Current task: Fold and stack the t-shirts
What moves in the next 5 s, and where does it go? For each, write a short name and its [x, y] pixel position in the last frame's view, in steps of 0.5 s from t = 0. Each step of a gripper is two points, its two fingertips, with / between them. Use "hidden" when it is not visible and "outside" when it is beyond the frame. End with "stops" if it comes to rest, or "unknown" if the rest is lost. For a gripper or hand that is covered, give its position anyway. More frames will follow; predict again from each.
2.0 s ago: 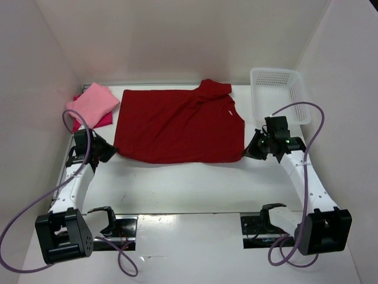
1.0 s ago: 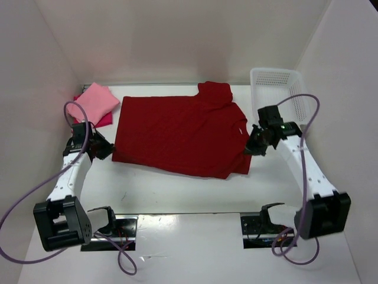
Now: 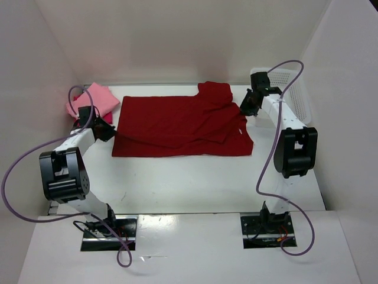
dark red t-shirt: [184, 124] [184, 123] [184, 123] [184, 123] [184, 123] [186, 125] [191, 127] [189, 128] [183, 132] stops
robot's left gripper: [116, 132]/[116, 132] [112, 135]/[117, 128] [112, 153]/[115, 149] [115, 156]/[116, 155] [116, 157]/[116, 157] [111, 161]/[111, 161] [116, 165]/[119, 158] [124, 159]/[124, 159] [111, 166]/[111, 166] [106, 161]/[113, 146] [151, 151]/[151, 151]
robot's right gripper: [242, 114]/[242, 114] [238, 110]/[240, 111] [245, 130]/[245, 130] [243, 148]/[250, 153] [245, 152]/[248, 154] [252, 155]/[252, 155] [254, 160]/[254, 160] [252, 161]/[252, 161] [246, 169]/[246, 169] [242, 153]/[249, 161] [219, 154]/[225, 158]

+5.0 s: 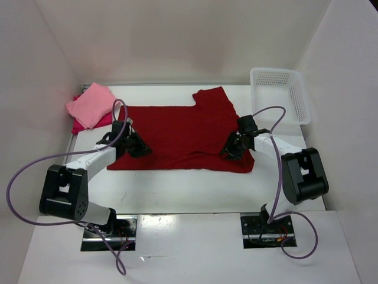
dark red t-shirt: [182, 135] [182, 135] [182, 135] [182, 135] [182, 135] [182, 135] [182, 143] [182, 151] stops
robot's left gripper: [151, 151]/[151, 151] [146, 155]/[146, 154] [142, 162]/[143, 162] [141, 158]/[142, 157] [147, 148]/[148, 147] [156, 160]/[156, 160] [151, 175]/[151, 175] [145, 153]/[146, 153] [123, 125]/[127, 122] [115, 123]/[121, 119] [118, 123]/[120, 122]
robot's right gripper: [219, 154]/[225, 158] [217, 155]/[221, 157] [217, 147]/[217, 147] [202, 128]/[203, 128] [201, 136]/[201, 136] [205, 158]/[205, 158] [208, 169]/[208, 169] [208, 168]/[209, 168] [199, 145]/[200, 145] [198, 147]/[199, 148] [194, 142]/[198, 143]

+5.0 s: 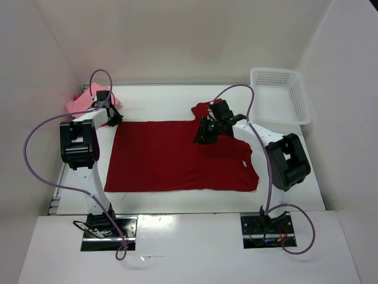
dark red t-shirt: [182, 151] [182, 151] [182, 151] [182, 151] [182, 151] [182, 151] [182, 156] [182, 163] stops
robot's left gripper: [118, 123]/[120, 122] [121, 123]/[121, 123] [122, 122]/[122, 122] [123, 122]/[123, 122] [123, 123]/[123, 123] [122, 121]/[122, 121] [114, 125]/[114, 125] [110, 137]/[110, 137] [109, 145]/[109, 145] [107, 137]/[110, 135] [127, 151]/[129, 149]
robot's right gripper: [194, 142]/[198, 143] [208, 102]/[216, 105] [215, 96]/[222, 97] [217, 99]/[222, 100] [217, 99]/[217, 99] [221, 94]/[221, 94] [240, 123]/[240, 123] [247, 144]/[247, 144] [250, 157]/[250, 157] [242, 157]/[242, 157] [213, 147]/[221, 149]

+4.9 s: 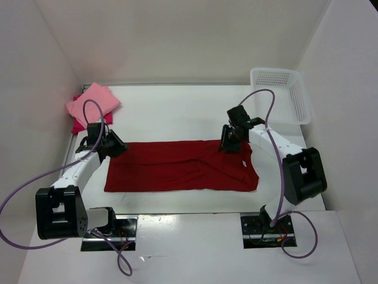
dark red t-shirt: [182, 166] [182, 166] [182, 166] [182, 166] [182, 166] [182, 166] [182, 166] [182, 166] [182, 166] [182, 166] [176, 158]
robot's left gripper: [126, 149]/[128, 147] [127, 151]/[129, 149] [127, 150]/[129, 148] [128, 149]/[130, 147] [129, 143]/[131, 141] [142, 143]/[144, 142] [195, 151]/[195, 151] [208, 175]/[208, 175] [203, 182]/[204, 182] [193, 157]/[194, 156] [160, 148]/[161, 147]
robot's right gripper: [219, 151]/[224, 152] [209, 146]/[216, 147] [213, 152]/[213, 152] [207, 168]/[207, 168] [204, 169]/[204, 169] [207, 181]/[207, 181] [217, 167]/[217, 167] [230, 153]/[230, 153] [228, 145]/[228, 145] [224, 142]/[225, 143] [214, 158]/[214, 158]

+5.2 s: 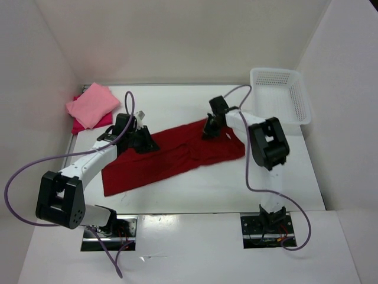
dark red t-shirt: [171, 153] [163, 136] [162, 135] [162, 135] [169, 139] [182, 147] [187, 149] [185, 147] [181, 146] stops
robot's left gripper: [158, 149]/[159, 149] [153, 152]/[154, 151] [137, 144]/[137, 144] [136, 149]/[137, 148] [139, 142]/[141, 141] [159, 128]/[165, 125] [173, 118]/[173, 118] [163, 115]/[163, 115] [144, 132]/[156, 124] [151, 190]/[156, 180] [148, 181]/[157, 169]
robot's right gripper: [203, 138]/[203, 138] [187, 108]/[190, 109] [171, 142]/[171, 142] [156, 163]/[163, 166] [176, 171]/[176, 171] [210, 166]/[215, 168] [210, 157]/[214, 159] [208, 153]/[214, 155] [208, 166]/[211, 167] [208, 173]/[208, 173] [204, 179]/[207, 182]

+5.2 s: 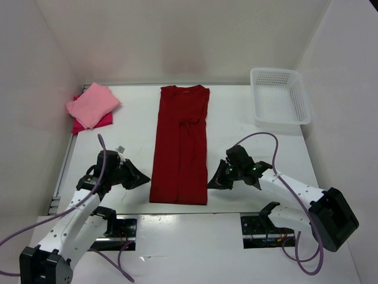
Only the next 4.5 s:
dark red t-shirt: [181, 146] [181, 146] [181, 146] [181, 146] [183, 131] [184, 122] [184, 121] [184, 121] [183, 124] [182, 125]
robot's left gripper: [149, 180]/[150, 179] [144, 199]/[152, 193] [147, 201]/[152, 197] [151, 197]/[151, 197] [155, 156]/[155, 156] [157, 128]/[157, 128] [156, 122]/[159, 120] [171, 138]/[174, 136] [164, 156]/[169, 153] [152, 154]/[159, 150]
robot's right gripper: [207, 186]/[207, 186] [205, 194]/[212, 198] [198, 199]/[204, 201] [203, 202]/[203, 202] [209, 153]/[209, 153] [207, 128]/[207, 128] [205, 124]/[209, 126] [202, 130]/[202, 130] [206, 155]/[206, 155] [207, 150]/[213, 152]

